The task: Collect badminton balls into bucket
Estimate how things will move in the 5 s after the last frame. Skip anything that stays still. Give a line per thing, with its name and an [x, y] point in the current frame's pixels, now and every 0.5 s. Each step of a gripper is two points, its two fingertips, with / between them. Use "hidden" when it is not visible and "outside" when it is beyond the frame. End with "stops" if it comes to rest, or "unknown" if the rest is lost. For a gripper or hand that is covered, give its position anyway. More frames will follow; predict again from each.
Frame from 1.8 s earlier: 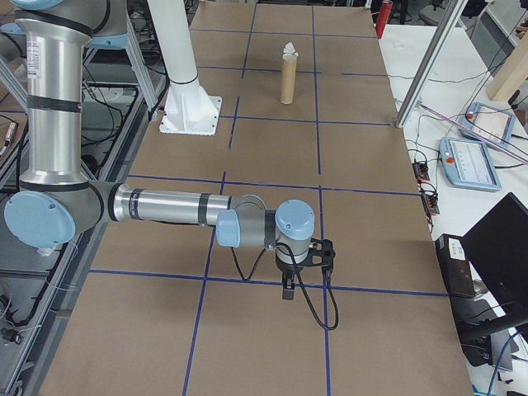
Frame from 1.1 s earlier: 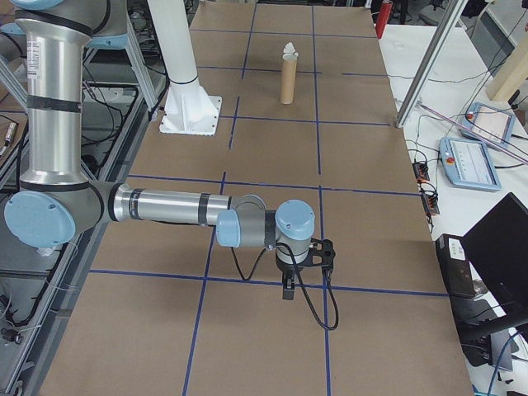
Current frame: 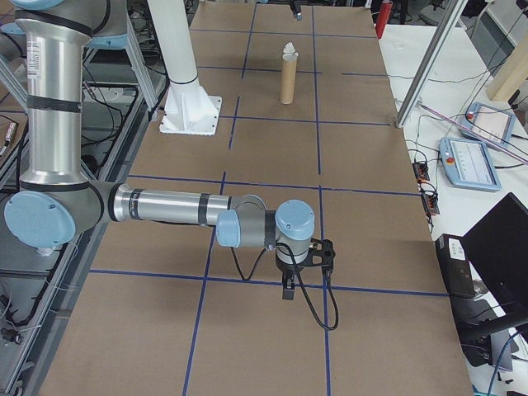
white shuttlecock: [290, 49] [290, 49] [290, 49] [290, 49] [289, 49] [289, 49] [287, 45] [284, 39] [283, 32] [286, 23] [289, 19]
right gripper: [295, 17]/[299, 20] [285, 28]/[291, 28] [285, 34]/[292, 34] [286, 41]/[293, 41] [288, 45]/[294, 45] [290, 47]/[293, 47] [288, 43]/[290, 43] [285, 36]/[287, 36] [283, 29]/[285, 29] [287, 21]/[289, 21] [289, 17]/[291, 17]

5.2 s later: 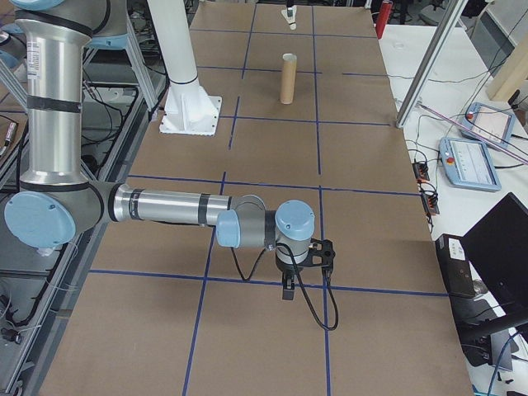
white shuttlecock: [290, 17] [291, 26] [292, 34] [291, 43] [290, 53] [290, 58] stops
right gripper: [290, 16]/[291, 16] [289, 26]/[291, 26] [288, 36]/[290, 36] [285, 44]/[288, 45] [280, 50]/[285, 52] [284, 48]/[289, 50] [296, 38]/[300, 40] [309, 28]/[311, 30] outside outside outside

